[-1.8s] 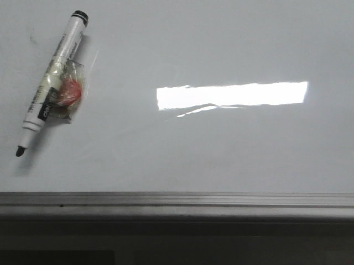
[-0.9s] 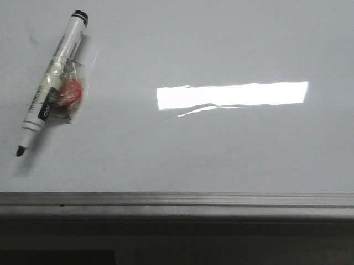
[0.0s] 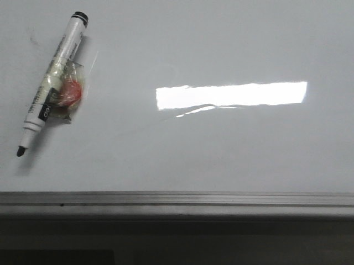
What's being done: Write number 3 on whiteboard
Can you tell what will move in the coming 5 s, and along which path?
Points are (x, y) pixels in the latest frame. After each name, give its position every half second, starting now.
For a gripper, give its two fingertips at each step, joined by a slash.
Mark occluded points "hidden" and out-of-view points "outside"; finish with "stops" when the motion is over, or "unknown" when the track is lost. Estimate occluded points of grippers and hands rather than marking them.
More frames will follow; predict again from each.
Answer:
white marker with taped red magnet: (57, 84) (55, 83) (55, 83) (55, 83) (60, 84) (84, 88) (127, 98) (130, 88) (140, 52) (152, 29) (181, 46)
left gripper: outside outside outside outside (55, 119)/(43, 113) (71, 130)/(60, 113) (100, 148)/(88, 117) (94, 138)/(82, 103) (58, 104)/(42, 57) (27, 74)/(8, 18) (20, 65)/(1, 8)
right gripper: outside outside outside outside outside outside (233, 60)/(220, 29) (122, 86)/(133, 76) (148, 38)/(156, 35) (169, 6)/(176, 8) (187, 25)/(196, 28)

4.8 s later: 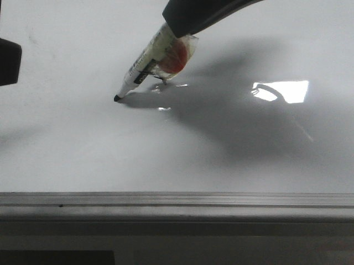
white marker with taped red magnet: (167, 45) (203, 46) (198, 93) (148, 82) (98, 70) (48, 59) (42, 69) (37, 79) (34, 84) stops
left gripper: (20, 65)/(1, 8) (20, 65)/(1, 8) (20, 65)/(1, 8) (32, 77)/(14, 38) (44, 89)/(27, 67) (56, 100)/(40, 97) (52, 92)/(28, 99) (47, 83)/(17, 101) (21, 50)/(2, 72) outside outside
right gripper: (170, 25)/(180, 29) (212, 23)/(220, 26) (204, 75)/(213, 76) outside outside outside outside outside outside outside outside

